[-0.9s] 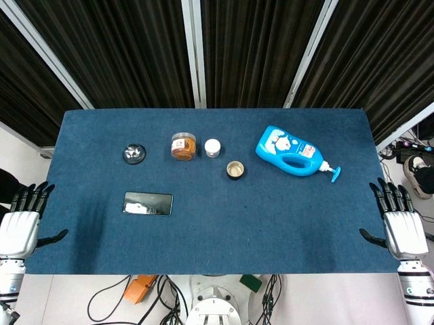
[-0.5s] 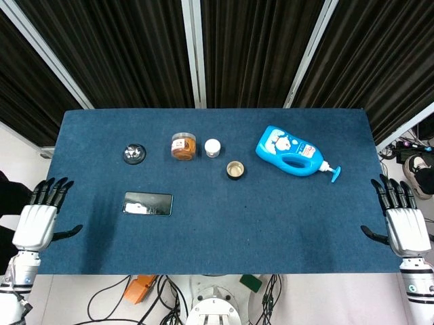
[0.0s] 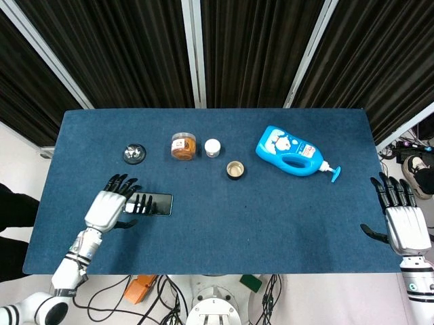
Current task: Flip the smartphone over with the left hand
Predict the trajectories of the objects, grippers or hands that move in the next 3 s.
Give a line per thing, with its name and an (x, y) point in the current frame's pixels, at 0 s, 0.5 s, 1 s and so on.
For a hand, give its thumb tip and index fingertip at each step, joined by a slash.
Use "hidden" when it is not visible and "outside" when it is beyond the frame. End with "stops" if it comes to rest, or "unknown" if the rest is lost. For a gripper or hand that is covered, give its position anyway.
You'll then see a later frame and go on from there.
left robot hand: (137, 221)/(141, 187) (147, 220)/(147, 181) (145, 218)/(146, 180) (142, 215)/(147, 180) (144, 216)/(151, 190) (149, 208)/(158, 185) (75, 204)/(65, 170)
right robot hand: (361, 225)/(371, 178) (361, 225)/(370, 179) (361, 225)/(371, 179) (362, 227)/(373, 181) (363, 229)/(374, 182) (366, 230)/(378, 183) (367, 230)/(379, 182)

